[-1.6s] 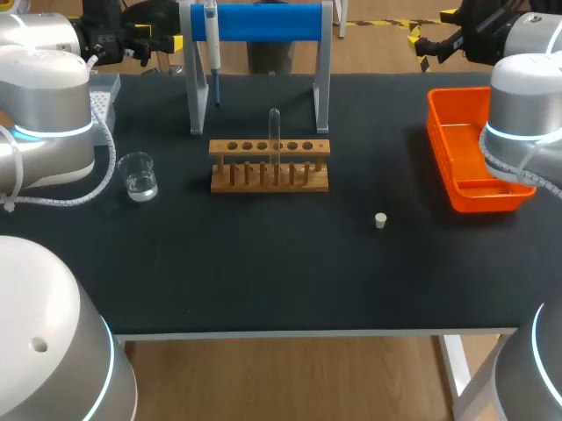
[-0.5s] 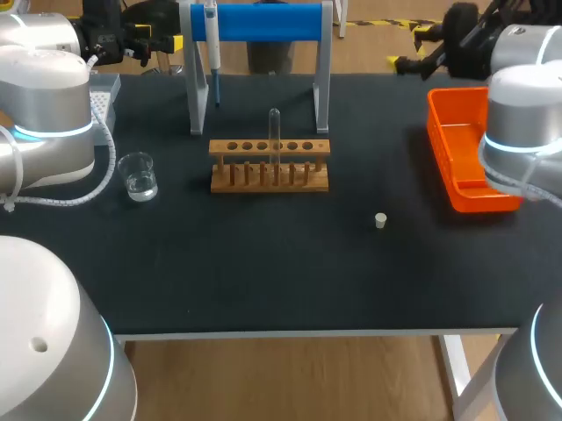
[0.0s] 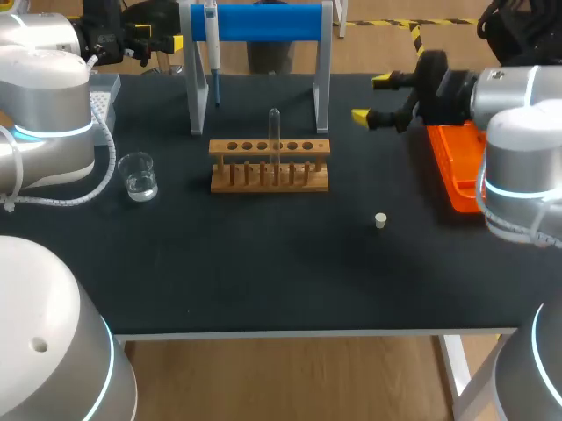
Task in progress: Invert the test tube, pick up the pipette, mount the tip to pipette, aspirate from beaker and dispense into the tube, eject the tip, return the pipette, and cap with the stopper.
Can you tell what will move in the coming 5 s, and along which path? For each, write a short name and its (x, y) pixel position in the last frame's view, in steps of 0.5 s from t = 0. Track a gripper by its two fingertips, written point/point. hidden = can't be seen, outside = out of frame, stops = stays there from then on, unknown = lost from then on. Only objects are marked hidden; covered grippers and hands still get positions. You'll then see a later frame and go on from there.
robot's left gripper: (152, 30)/(180, 39) (152, 30)/(180, 39) (154, 29)/(183, 40) (187, 55)/(214, 79) (198, 102)/(223, 133) (201, 124)/(225, 154) stops
robot's right gripper: (351, 114)/(368, 86) (338, 165)/(353, 133) (340, 166)/(355, 135) (340, 166)/(355, 135) (340, 166)/(355, 135) (340, 166)/(355, 135) (336, 166)/(349, 134) (327, 149)/(330, 116) (308, 142)/(304, 111) (289, 143)/(282, 113) (275, 144)/(268, 115)

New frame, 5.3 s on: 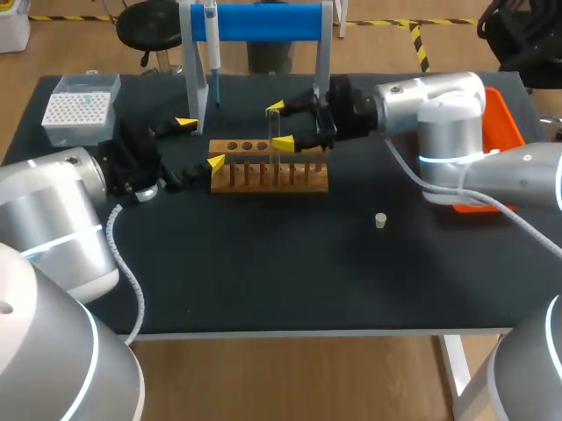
clear glass test tube: (275, 146) (275, 146) (275, 141) (276, 137) (277, 132) (278, 125) (281, 119) (289, 121) (293, 120) (303, 128) (306, 134)
robot's right gripper: (270, 142)/(264, 115) (264, 135)/(261, 121) (262, 130)/(261, 124) (263, 123)/(262, 117) (265, 117)/(264, 111) (266, 108)/(265, 101) (270, 102)/(269, 95) (279, 102)/(278, 95) (280, 102)/(279, 96) (291, 99)/(290, 97) (291, 101)/(291, 104)

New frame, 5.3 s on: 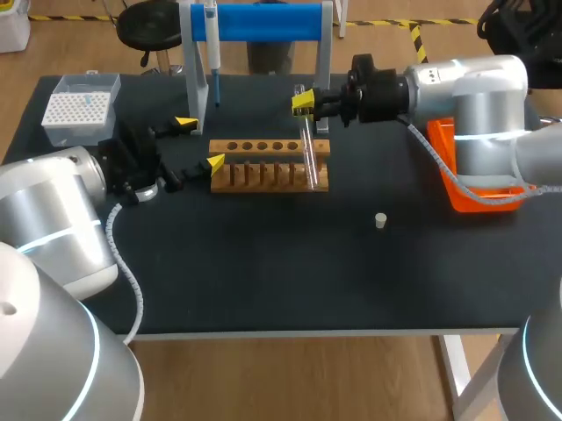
robot's left gripper: (199, 125)/(222, 155) (199, 125)/(222, 155) (199, 125)/(222, 155) (199, 125)/(222, 155) (199, 125)/(222, 155) (217, 105)/(237, 149) (220, 110)/(234, 158) (249, 112)/(249, 153) (285, 123)/(280, 154) (305, 127)/(299, 161) (321, 133)/(316, 168)

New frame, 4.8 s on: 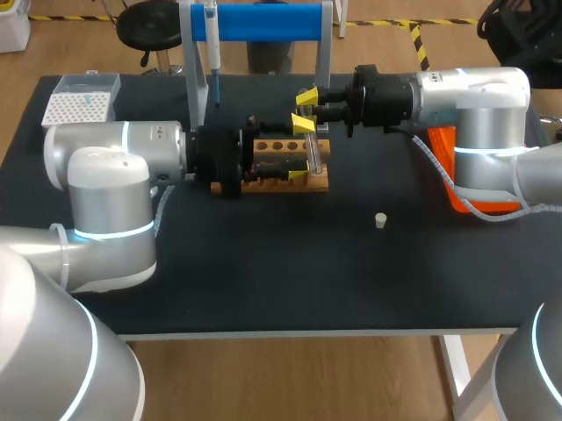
robot's left gripper: (315, 132)/(310, 167) (324, 136)/(320, 165) (326, 142)/(324, 158) (327, 144)/(325, 156) stops
robot's right gripper: (293, 102)/(293, 110) (293, 102)/(293, 110) (293, 102)/(293, 110) (293, 102)/(293, 110) (293, 102)/(293, 110) (294, 93)/(293, 119) (302, 90)/(302, 120) (344, 108)/(344, 118) (354, 133)/(355, 120) (347, 144)/(354, 124) (344, 147)/(354, 127)

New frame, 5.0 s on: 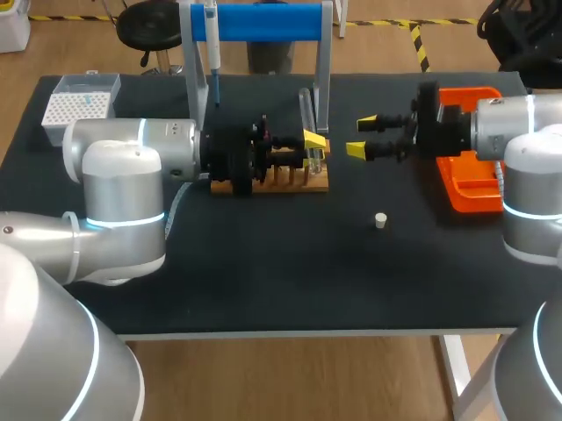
clear glass test tube: (310, 131) (299, 126) (289, 119) (279, 111) (279, 106) (281, 101) stops
robot's left gripper: (326, 147)/(325, 155) (310, 120)/(310, 131) (305, 114)/(306, 126) (293, 91)/(294, 100) (289, 86)/(290, 94) (293, 76)/(294, 85) stops
robot's right gripper: (344, 147)/(354, 127) (344, 147)/(354, 127) (345, 147)/(354, 127) (345, 147)/(354, 127) (343, 151)/(353, 128) (342, 156)/(354, 127) (334, 167)/(347, 136) (317, 170)/(332, 141) (304, 171)/(321, 144) (299, 176)/(317, 148) (296, 178)/(315, 150)

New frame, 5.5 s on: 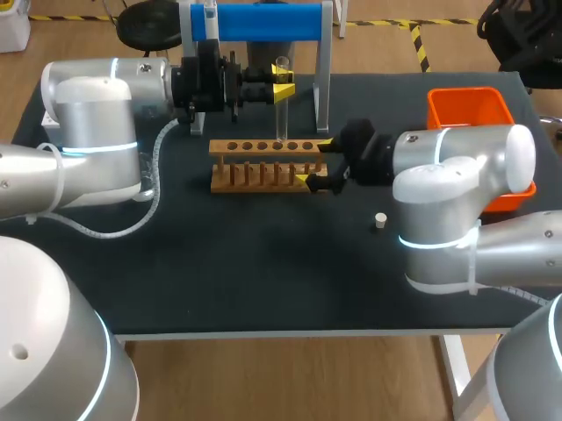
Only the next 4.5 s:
robot's left gripper: (294, 77)/(295, 85) (294, 77)/(295, 85) (297, 68)/(298, 75) (298, 65)/(300, 71) (296, 68)/(298, 74) (294, 73)/(296, 80) (292, 79)/(294, 85) (291, 82)/(293, 88) (290, 84)/(292, 91) (289, 87)/(291, 93)

